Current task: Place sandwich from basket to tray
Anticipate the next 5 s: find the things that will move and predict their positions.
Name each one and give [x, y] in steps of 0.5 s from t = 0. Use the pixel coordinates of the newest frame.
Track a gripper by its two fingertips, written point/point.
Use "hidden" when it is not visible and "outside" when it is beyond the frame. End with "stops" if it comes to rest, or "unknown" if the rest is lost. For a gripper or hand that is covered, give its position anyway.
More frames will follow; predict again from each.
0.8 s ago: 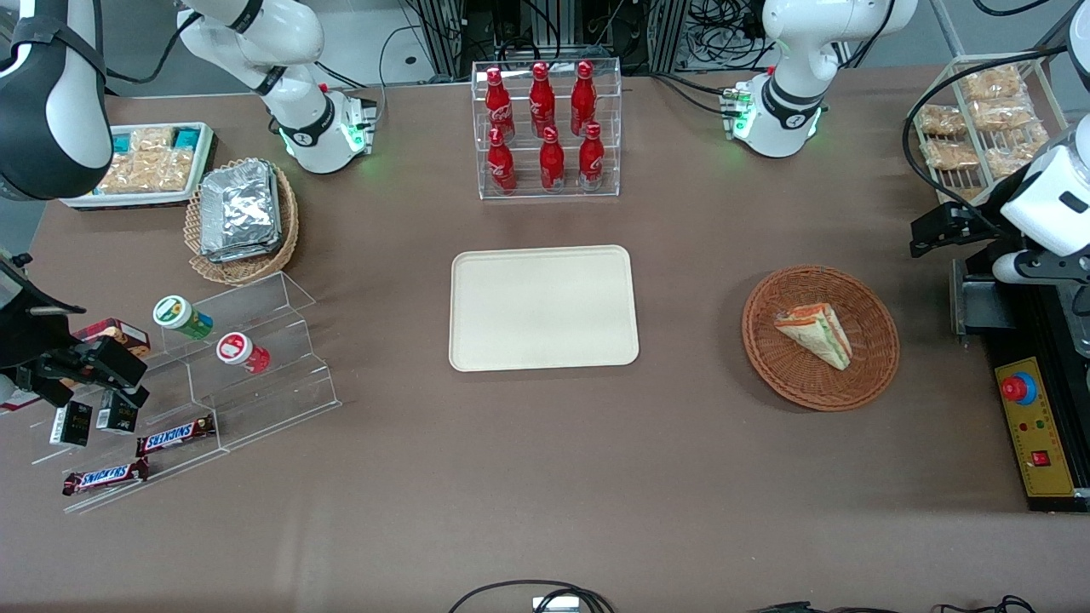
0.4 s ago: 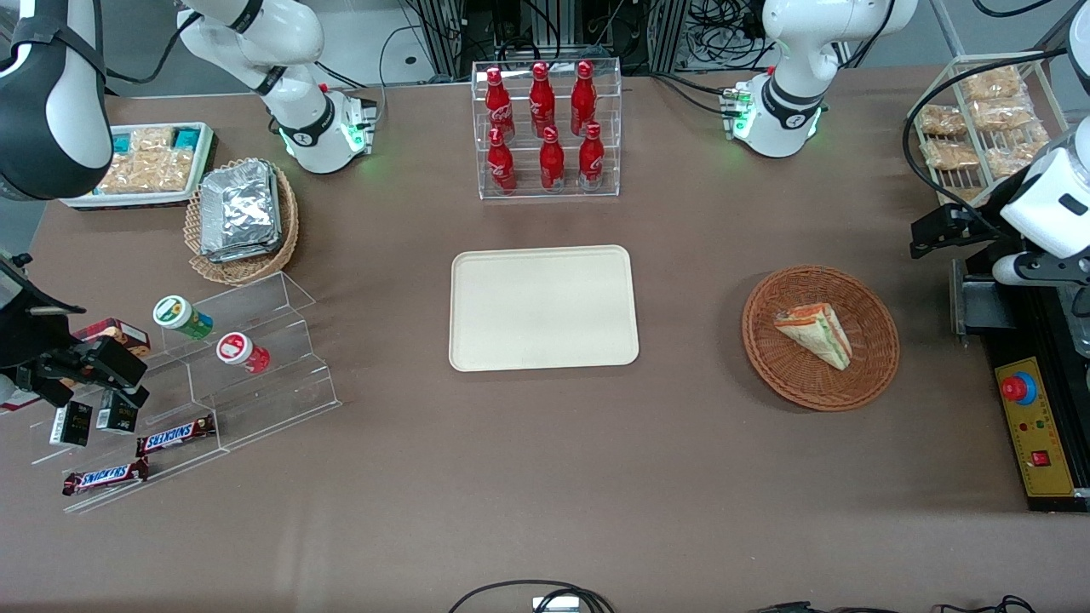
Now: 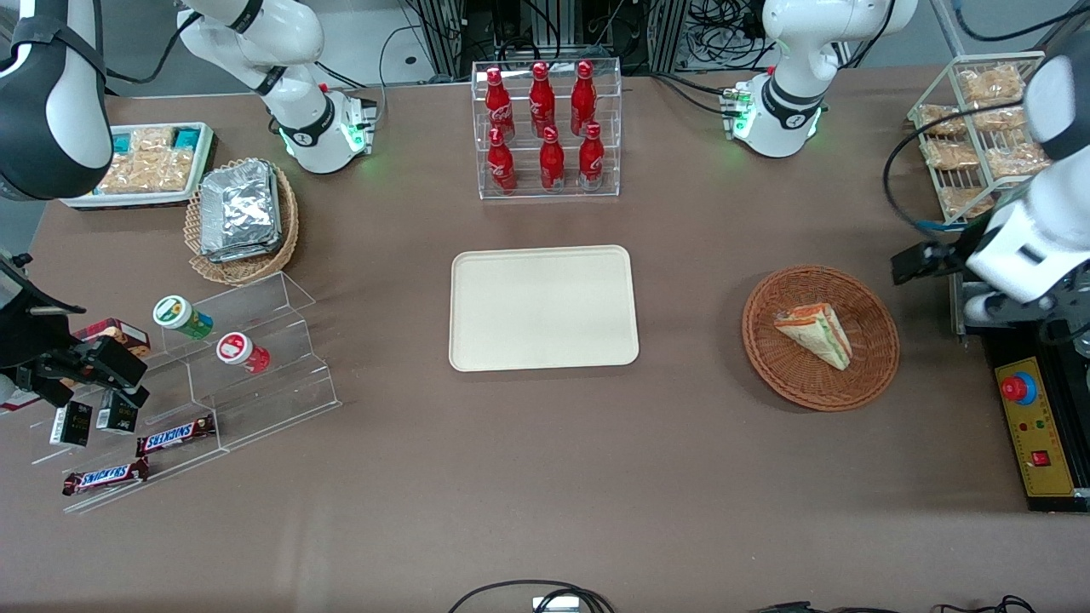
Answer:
wrapped triangular sandwich: [817, 332] [817, 332] [817, 332] [817, 332] [818, 332] [819, 332] [824, 333] [832, 335] [809, 334] [742, 320] [675, 306]
gripper: [898, 278]/[964, 274] [850, 306]/[904, 294] [831, 316]/[874, 293] [825, 329]/[858, 299] [811, 334]/[840, 304] [804, 336]/[830, 307] [811, 330]/[819, 320] [833, 327]/[839, 321] [794, 324]/[801, 319] [709, 301]/[718, 300] [650, 273]/[659, 273]

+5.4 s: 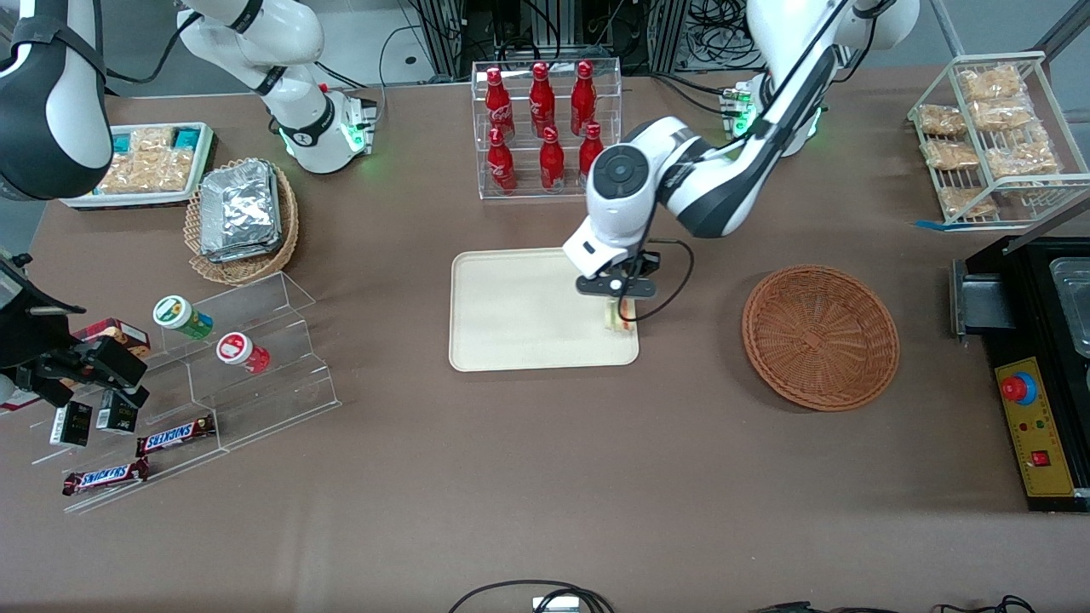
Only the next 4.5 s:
wrapped triangular sandwich: [622, 295] [610, 295] [598, 295] [593, 295] [593, 295] hidden [593, 295] stops
gripper: [615, 277]/[623, 277] [596, 276]/[604, 277] [592, 279]/[600, 280] [585, 279]/[607, 281] [571, 284]/[615, 285] [590, 326]/[636, 314] [662, 348]/[708, 321] [756, 344]/[807, 315] [858, 297]/[922, 277] [911, 246]/[984, 244]

